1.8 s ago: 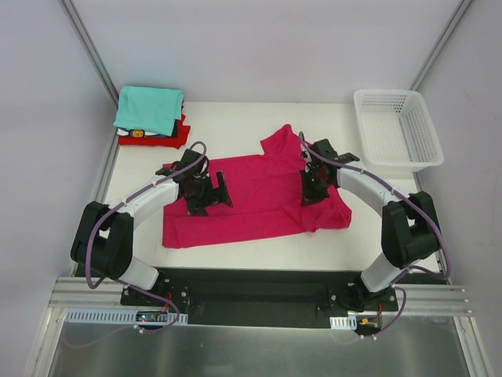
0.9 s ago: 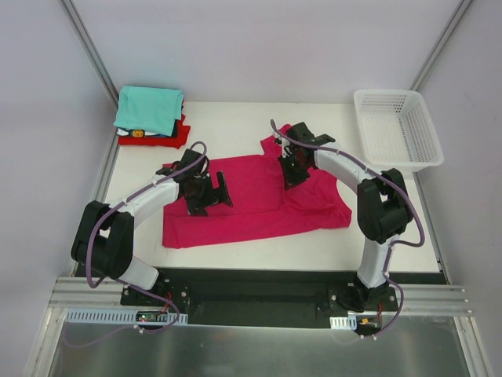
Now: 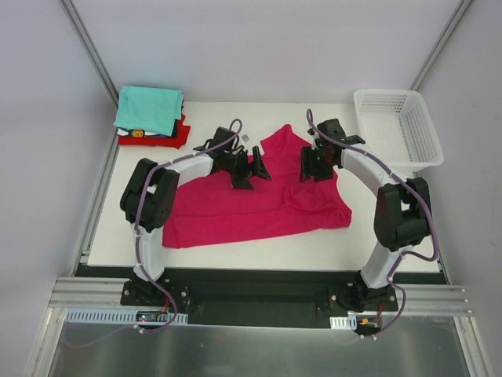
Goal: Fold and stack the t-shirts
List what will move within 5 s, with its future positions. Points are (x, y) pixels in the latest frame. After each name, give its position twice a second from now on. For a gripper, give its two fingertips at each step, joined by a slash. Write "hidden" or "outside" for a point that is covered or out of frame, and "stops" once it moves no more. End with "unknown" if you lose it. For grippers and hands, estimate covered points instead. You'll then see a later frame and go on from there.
robot's left gripper: (254, 187)/(271, 178) (273, 180)/(278, 174) (281, 188)/(287, 181) (280, 191)/(285, 185) (287, 192)/(289, 190) (291, 193)/(292, 193) (313, 244)/(313, 243) (304, 247)/(305, 247) (295, 245)/(296, 245) stops
robot's right gripper: (301, 180)/(314, 180) (308, 191)/(320, 193) (312, 189)/(324, 192) (313, 188)/(324, 191) (314, 184)/(325, 187) (314, 185)/(325, 188) (315, 185)/(326, 188) (310, 194)/(320, 196) (303, 209)/(312, 212) (302, 226)/(311, 228) (301, 225)/(309, 228)

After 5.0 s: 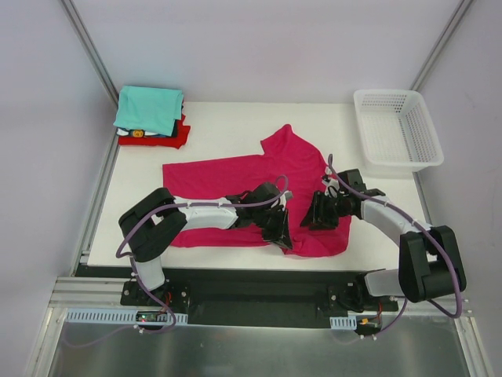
robot's left gripper: (292, 247)/(293, 247) (292, 248)/(292, 248) (290, 245)/(291, 245) (281, 216)/(281, 216) (285, 198)/(286, 198) (285, 200)/(285, 200) (278, 187)/(279, 187) (277, 188)/(277, 188) (277, 188)/(277, 188) (271, 190)/(272, 190) (263, 192)/(269, 189)
robot's right gripper: (301, 225)/(309, 228) (305, 238)/(311, 240) (308, 235)/(308, 235) (308, 215)/(308, 215) (308, 197)/(308, 197) (307, 195)/(307, 195) (306, 184)/(306, 184) (303, 183)/(303, 183) (305, 183)/(305, 183) (305, 185)/(305, 185) (311, 185)/(313, 186)

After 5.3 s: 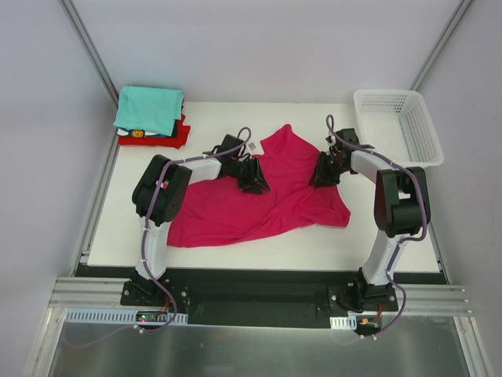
robot's left gripper: (262, 192)/(269, 189) (256, 195)/(263, 192) (244, 215)/(251, 213) (215, 223)/(221, 220) (217, 221)/(224, 218) (218, 220)/(225, 217) (219, 220)/(225, 217) (219, 220)/(225, 217) (216, 221)/(224, 218) (203, 221)/(211, 216) (189, 223)/(197, 217)
robot's right gripper: (310, 184)/(315, 185) (309, 176)/(315, 178) (298, 200)/(305, 202) (298, 205)/(304, 207) (304, 173)/(308, 175) (304, 174)/(308, 175) (306, 178)/(310, 180) (305, 183)/(310, 185) (306, 184)/(306, 184) (316, 180)/(316, 180) (315, 180)/(315, 180)

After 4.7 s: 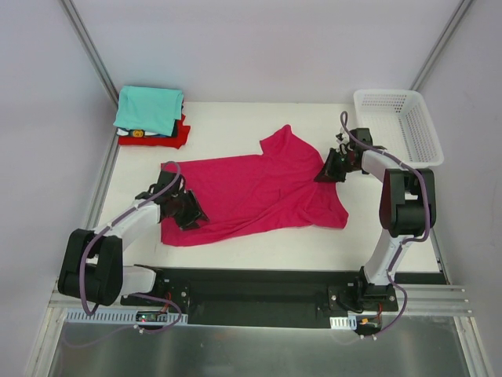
robot's left gripper: (199, 225)/(208, 219) (183, 216)/(191, 210) (178, 219)/(183, 214) (179, 216)/(179, 216) (176, 207)/(176, 207) (175, 216)/(175, 215) (173, 218)/(174, 217) (171, 219)/(172, 219) (170, 220)/(171, 220) (172, 210)/(172, 210) (173, 210)/(174, 209)
robot's right gripper: (316, 180)/(316, 180) (315, 181)/(315, 181) (315, 181)/(315, 181) (316, 178)/(316, 178) (317, 175)/(317, 175) (322, 171)/(322, 171) (326, 178)/(326, 178) (330, 179)/(330, 179) (330, 179)/(330, 179) (329, 174)/(329, 174) (320, 171)/(321, 171)

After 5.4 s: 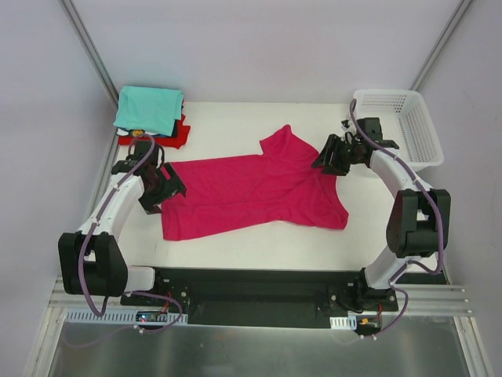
robot's left gripper: (161, 210)/(183, 196) (174, 229)/(197, 213) (183, 237)/(203, 220) (179, 241)/(200, 225) (177, 242)/(199, 225) (178, 231)/(200, 214) (191, 235)/(210, 218) (189, 237)/(208, 220) (181, 242)/(203, 226) (175, 235)/(198, 219) (197, 220)/(220, 207)
robot's right gripper: (312, 166)/(322, 171) (310, 189)/(318, 194) (307, 203)/(317, 209) (316, 210)/(328, 216) (336, 211)/(351, 215) (323, 201)/(338, 206) (303, 205)/(314, 212) (313, 213)/(326, 219) (330, 217)/(346, 221) (334, 201)/(351, 205) (295, 191)/(307, 193)

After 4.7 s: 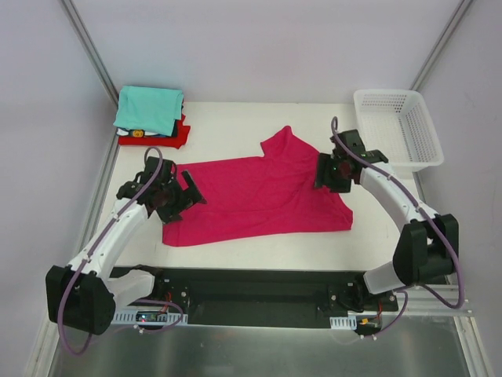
robot's left gripper: (183, 218)/(206, 202) (200, 219)/(223, 207) (200, 223)/(222, 210) (199, 225)/(222, 213) stops
robot's right gripper: (314, 188)/(330, 191) (285, 190)/(295, 192) (282, 189)/(292, 191) (287, 194)/(297, 195) (289, 196)/(299, 196) (294, 198)/(304, 198) (292, 183)/(301, 183) (292, 189)/(300, 189) (292, 194)/(300, 194) (291, 194)/(299, 195) (290, 190)/(298, 191)

